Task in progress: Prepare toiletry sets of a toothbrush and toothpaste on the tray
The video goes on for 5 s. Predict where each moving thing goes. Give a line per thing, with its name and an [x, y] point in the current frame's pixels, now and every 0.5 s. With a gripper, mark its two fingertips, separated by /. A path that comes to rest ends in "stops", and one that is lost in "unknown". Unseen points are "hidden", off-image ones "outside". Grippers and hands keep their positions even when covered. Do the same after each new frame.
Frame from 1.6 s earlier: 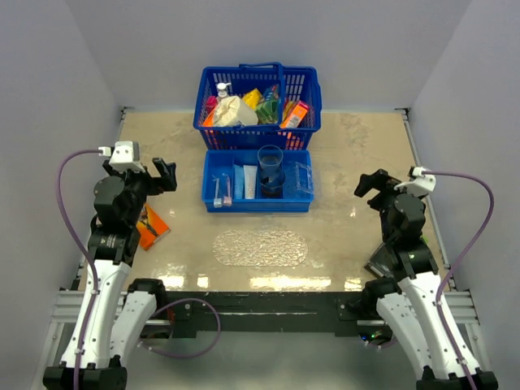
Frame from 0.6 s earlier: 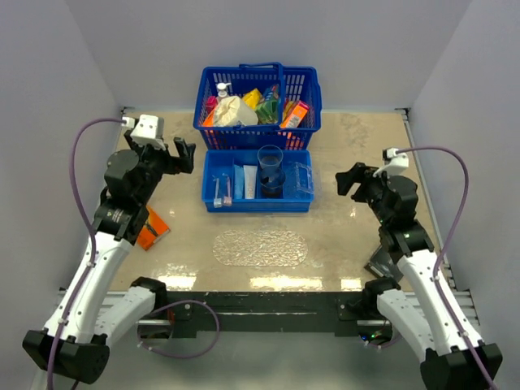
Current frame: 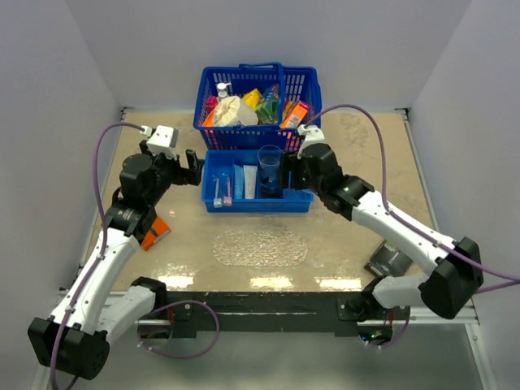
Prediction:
dark tinted glass cup: [271, 184] [271, 184] [271, 184] [271, 184] [271, 184] [269, 184] [270, 183] [273, 174] [270, 178] [269, 185] [260, 211]
robot's right gripper: [277, 174]/[296, 171] [270, 179]/[285, 176] [275, 180]/[288, 177] [279, 177]/[289, 176] [281, 179]/[285, 179] [280, 178]/[280, 178] [282, 176]/[282, 176] [285, 165]/[285, 165] [281, 169]/[281, 169] [284, 177]/[284, 177] [272, 203]/[273, 203]

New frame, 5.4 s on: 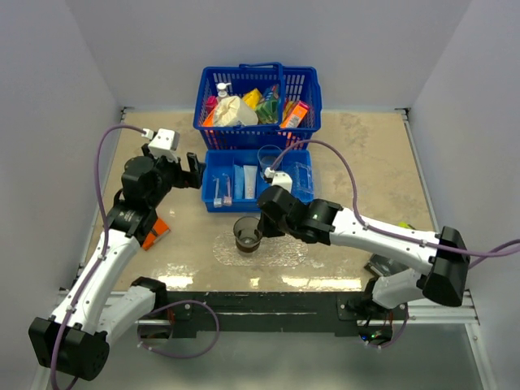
dark tinted glass cup: [248, 234] [235, 243] [232, 242] [231, 245] [228, 243] [226, 242] stops
robot's right gripper: [260, 226]/[260, 226] [248, 235]/[248, 235] [244, 236]/[245, 236] [244, 239]/[244, 239] [240, 236]/[241, 236] [237, 235]/[237, 235] [235, 233]/[235, 233] [233, 233]/[237, 232] [228, 232]/[241, 230] [225, 229]/[244, 226] [245, 200]/[266, 200]

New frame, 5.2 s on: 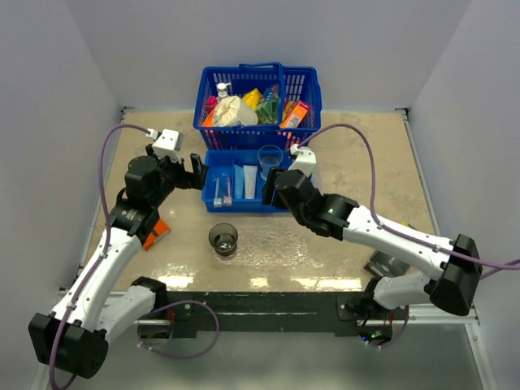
clear textured toothbrush holder: [302, 180] [302, 180] [302, 180] [302, 180] [301, 179] [300, 178] [299, 175] [298, 173] [301, 170] [305, 170] [290, 191]
robot's right gripper: [263, 189]/[282, 190] [299, 169]/[315, 170] [292, 172]/[304, 172] [293, 174]/[302, 174] [293, 177]/[301, 176] [293, 178]/[298, 178] [293, 178]/[297, 178] [296, 168]/[300, 168] [300, 163]/[303, 163] [300, 163]/[303, 163] [282, 185]/[285, 185]

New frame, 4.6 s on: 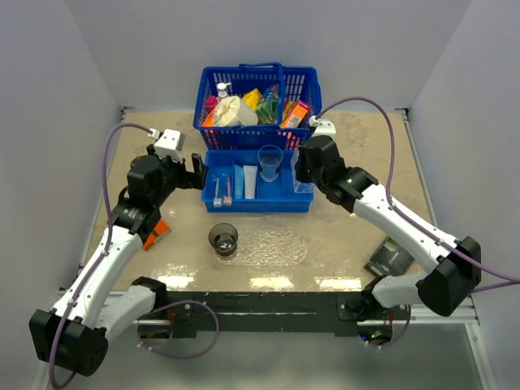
clear textured toothbrush holder: [305, 171] [285, 199] [276, 222] [274, 232] [274, 236] [275, 237] [278, 238] [278, 238] [278, 238] [272, 238] [269, 238]
robot's right gripper: [297, 166]/[300, 166] [278, 194]/[281, 193] [259, 225]/[262, 224] [257, 233]/[260, 233] [258, 235]/[261, 235] [257, 237]/[262, 236] [252, 237]/[269, 234] [277, 207]/[296, 205] [303, 227]/[317, 227] [293, 246]/[307, 245] [288, 247]/[303, 245]

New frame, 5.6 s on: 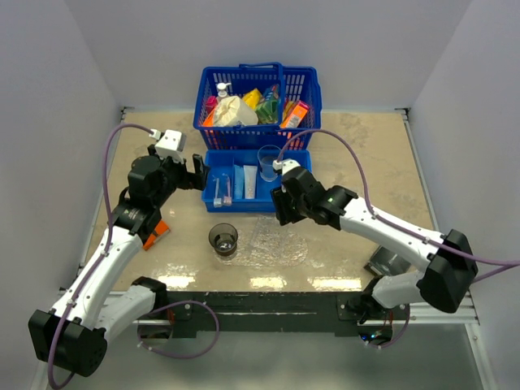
robot's right gripper: [278, 216]/[290, 210] [275, 222]/[285, 215] [276, 222]/[284, 215] [275, 223]/[281, 218] [278, 226]/[280, 223] [280, 228]/[282, 226] [278, 238]/[281, 237] [280, 241]/[282, 240] [276, 242]/[279, 242] [274, 240]/[286, 240] [271, 227]/[283, 226]

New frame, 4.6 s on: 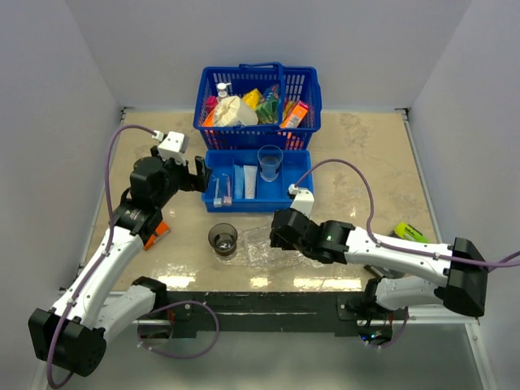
robot's right gripper: [271, 235]/[285, 235] [270, 228]/[282, 226] [269, 232]/[279, 229] [271, 233]/[277, 231] [272, 232]/[275, 232] [271, 232]/[274, 232] [272, 232]/[275, 232] [274, 232]/[277, 232] [277, 235]/[280, 235] [273, 234]/[276, 234] [272, 234]/[275, 235]

